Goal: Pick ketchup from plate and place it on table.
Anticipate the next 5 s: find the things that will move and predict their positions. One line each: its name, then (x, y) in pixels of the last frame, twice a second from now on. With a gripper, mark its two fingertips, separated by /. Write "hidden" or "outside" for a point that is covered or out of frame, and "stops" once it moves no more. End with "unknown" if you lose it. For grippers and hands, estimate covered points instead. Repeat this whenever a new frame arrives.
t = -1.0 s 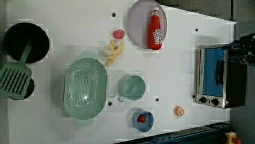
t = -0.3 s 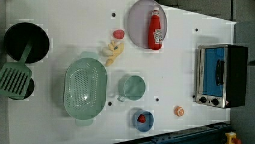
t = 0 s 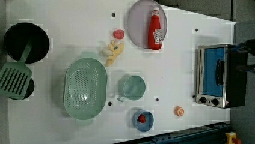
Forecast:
red ketchup bottle: (155, 31) (155, 31) (155, 31) (155, 31) (156, 29) (155, 28) (160, 25) (181, 25) (208, 25) (197, 48) (185, 65)
black robot gripper: (226, 51)/(236, 68) (190, 48)/(203, 57) (172, 38)/(186, 43) (161, 36)/(174, 40) (152, 34)/(164, 37) (147, 36)/(156, 38) (153, 33)/(160, 35) (172, 31)/(179, 33) (196, 31)/(203, 33) (187, 53)/(194, 55) (176, 71)/(185, 73)

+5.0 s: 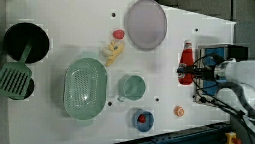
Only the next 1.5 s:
red ketchup bottle: (186, 65) (171, 70) (165, 72) (165, 72)
black robot gripper: (177, 71)/(185, 72) (171, 70)/(182, 75) (185, 65)/(196, 74) (215, 55)/(226, 69)

